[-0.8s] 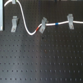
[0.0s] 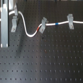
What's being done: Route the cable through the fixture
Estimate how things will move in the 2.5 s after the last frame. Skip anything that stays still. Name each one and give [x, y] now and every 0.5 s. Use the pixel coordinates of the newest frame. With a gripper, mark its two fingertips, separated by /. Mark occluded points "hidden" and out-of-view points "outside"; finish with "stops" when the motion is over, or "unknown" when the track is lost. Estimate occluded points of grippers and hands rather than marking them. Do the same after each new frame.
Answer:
white cable: [38, 29] [38, 29] [38, 28] [38, 28] stops
robot gripper: [16, 15]/[17, 13] [15, 16]/[16, 14] [14, 16]/[14, 14] [12, 16]/[13, 14] [10, 17]/[11, 15] [11, 19]/[11, 18]

